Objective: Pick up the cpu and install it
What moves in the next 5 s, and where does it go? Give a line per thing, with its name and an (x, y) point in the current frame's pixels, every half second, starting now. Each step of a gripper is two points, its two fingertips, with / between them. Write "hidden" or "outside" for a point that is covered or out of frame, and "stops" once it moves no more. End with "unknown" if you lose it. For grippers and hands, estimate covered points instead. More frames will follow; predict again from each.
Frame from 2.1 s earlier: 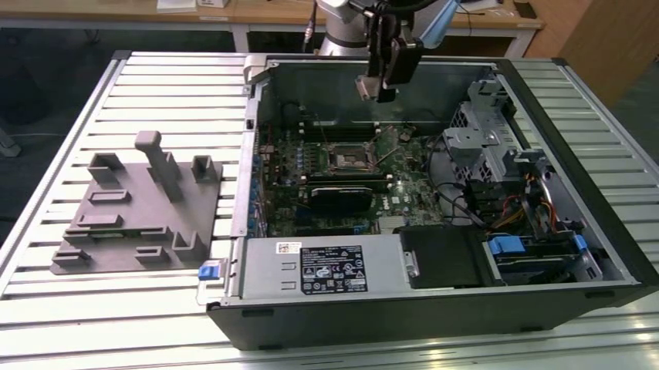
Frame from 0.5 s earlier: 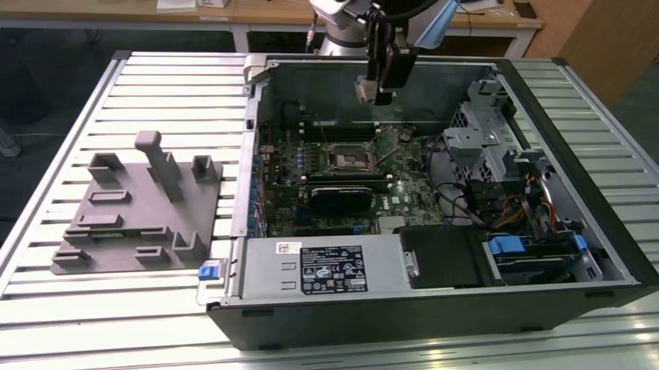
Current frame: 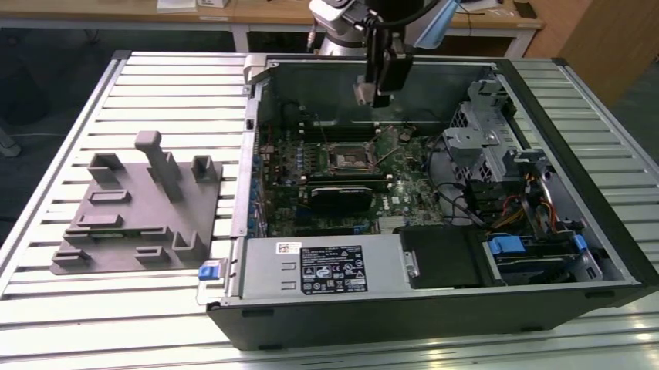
square silver CPU: (368, 94) (367, 99) (366, 104) (364, 106) (362, 109) (360, 111) (359, 114) (358, 116) stops
gripper: (378, 114)/(371, 93) (376, 118)/(370, 98) (375, 123)/(369, 102) (373, 126)/(367, 106) (370, 128)/(364, 108) (368, 129)/(362, 109) (367, 132)/(362, 112) (367, 134)/(361, 114) stops

